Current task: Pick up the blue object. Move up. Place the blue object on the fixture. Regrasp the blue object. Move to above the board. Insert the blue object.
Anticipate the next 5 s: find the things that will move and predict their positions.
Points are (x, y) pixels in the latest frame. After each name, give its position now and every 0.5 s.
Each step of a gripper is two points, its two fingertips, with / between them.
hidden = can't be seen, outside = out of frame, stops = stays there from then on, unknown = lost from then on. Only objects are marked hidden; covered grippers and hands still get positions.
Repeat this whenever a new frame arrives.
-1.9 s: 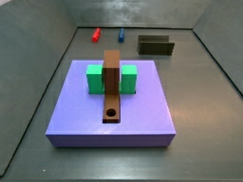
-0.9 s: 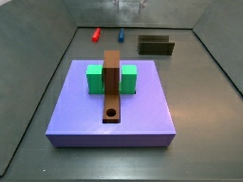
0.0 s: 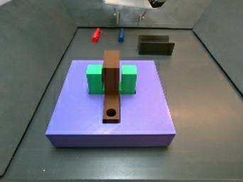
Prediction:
blue peg: (121, 35) (121, 35) (121, 35) (121, 35) (121, 35) (120, 35) (119, 35) (121, 30) (123, 23) (130, 23) (139, 20)
gripper: (138, 25)/(118, 23) (131, 33)/(112, 31) (131, 39)/(111, 37) (130, 40)/(111, 39) (124, 40)/(116, 39) (124, 40)/(115, 39) (123, 40)/(114, 39) (125, 31)/(116, 30) (126, 27)/(117, 27) (134, 24)/(124, 23) (144, 23)/(133, 23)

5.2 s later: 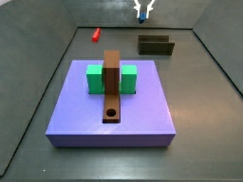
blue peg: (142, 18) (150, 21) (157, 32) (159, 36) (160, 38) (162, 38) stops
gripper: (148, 19)/(137, 18) (156, 19)/(144, 19) (163, 31)/(152, 31) (166, 35)/(154, 34) (165, 39)/(154, 38) (175, 38)/(151, 39) (187, 24)/(160, 27) (200, 16)/(172, 22) (202, 12)/(174, 20) (202, 7)/(175, 18) (200, 2)/(172, 13)

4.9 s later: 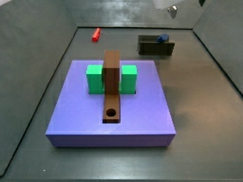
blue peg: (162, 39) (162, 39) (162, 39) (162, 39) (162, 39) (162, 39) (162, 39) (162, 38) (161, 37) (161, 36) (165, 26)
gripper: (200, 4)/(173, 15) (201, 2)/(172, 11) (199, 8)/(171, 11) (187, 23)/(162, 24) (178, 34)/(154, 36) (173, 41)/(149, 42) (173, 41)/(149, 42) (166, 40)/(156, 41) (167, 38)/(157, 39) (168, 36)/(157, 36) (168, 36)/(157, 36)

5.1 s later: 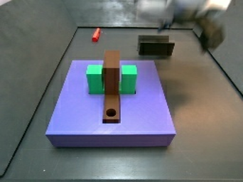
blue peg: (166, 23) hidden hidden hidden hidden (105, 0) (103, 13) (110, 41) (114, 61) (112, 73) (110, 85)
gripper: (170, 28)/(159, 28) outside outside outside outside outside outside (127, 32)/(94, 32) (131, 47)/(101, 52) (127, 68)/(100, 72) (120, 84)/(97, 87)

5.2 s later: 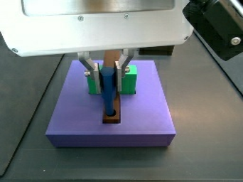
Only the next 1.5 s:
blue peg: (109, 90) (111, 96) (114, 101) (114, 105)
gripper: (120, 86)/(96, 89) (126, 93)/(103, 95) (124, 98)/(103, 100) (126, 106)/(105, 108)

